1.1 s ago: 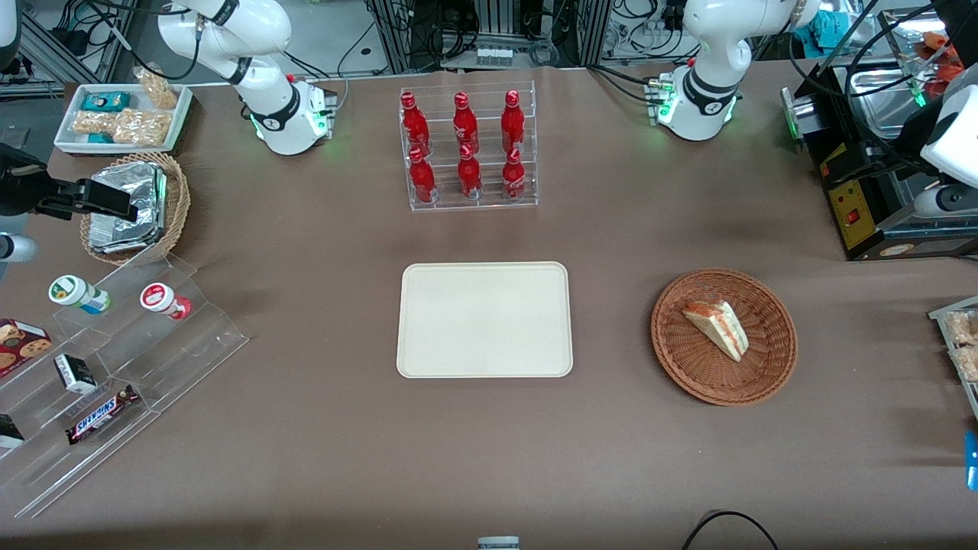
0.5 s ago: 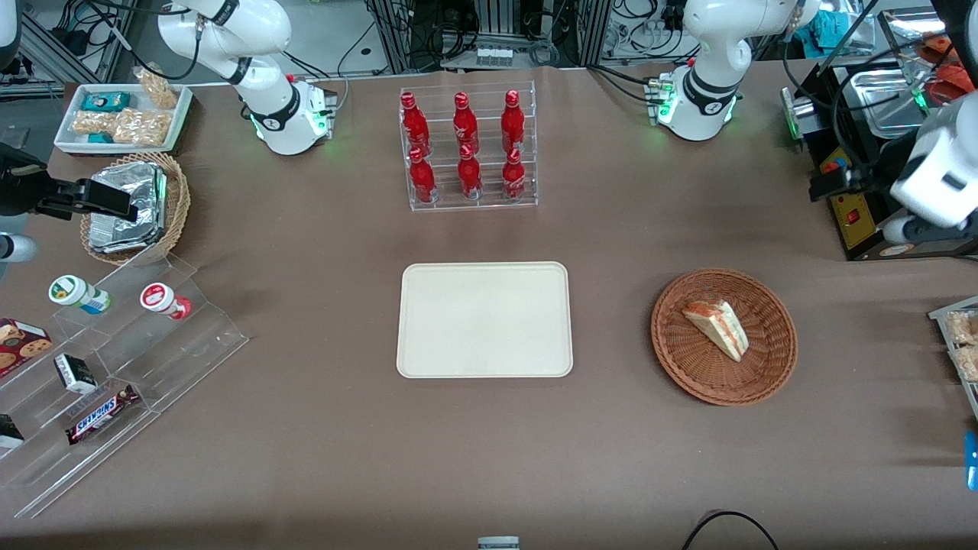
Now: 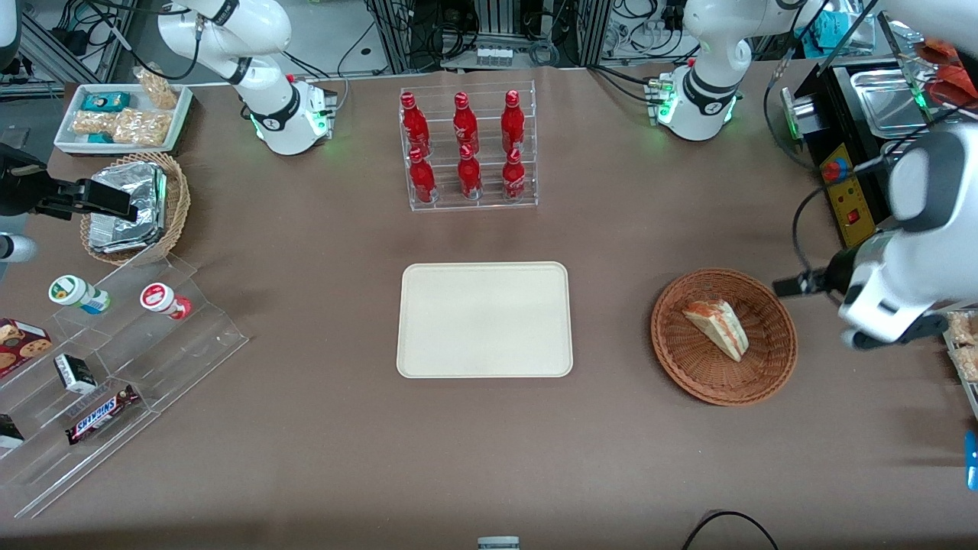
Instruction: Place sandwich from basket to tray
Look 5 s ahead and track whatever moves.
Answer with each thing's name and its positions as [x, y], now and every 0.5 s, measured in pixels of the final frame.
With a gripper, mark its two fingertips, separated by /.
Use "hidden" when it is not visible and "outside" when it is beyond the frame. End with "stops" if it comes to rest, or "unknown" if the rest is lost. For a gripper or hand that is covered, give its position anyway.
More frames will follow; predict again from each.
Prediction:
wrapped triangular sandwich: [718, 327] [718, 327] [718, 327] [718, 327] [718, 327] [733, 319] [752, 308] [764, 301] hidden hidden [491, 293]
gripper: [777, 288]/[827, 276] [712, 338]/[751, 318] [709, 339]/[745, 315] [709, 339]/[742, 313] [709, 340]/[735, 315] [722, 332]/[728, 326] [753, 323]/[759, 318] [760, 297]/[766, 293] [619, 277]/[626, 276] [530, 282]/[537, 282] [488, 288]/[498, 288]

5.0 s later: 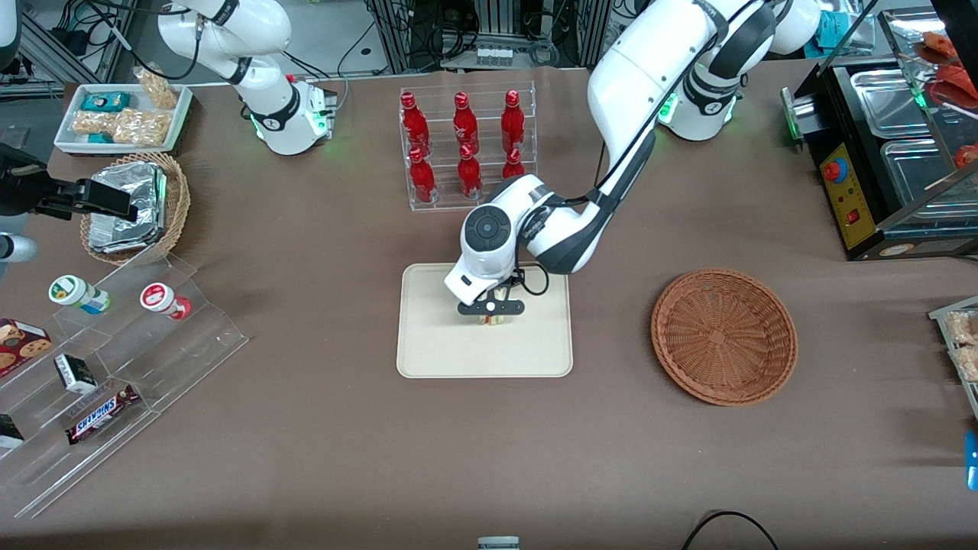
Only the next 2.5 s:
gripper: [488, 288]/[498, 288] [471, 296]/[509, 295] [473, 300]/[518, 297] [559, 296]/[611, 287] [683, 279]/[741, 272] [772, 244]/[837, 242]

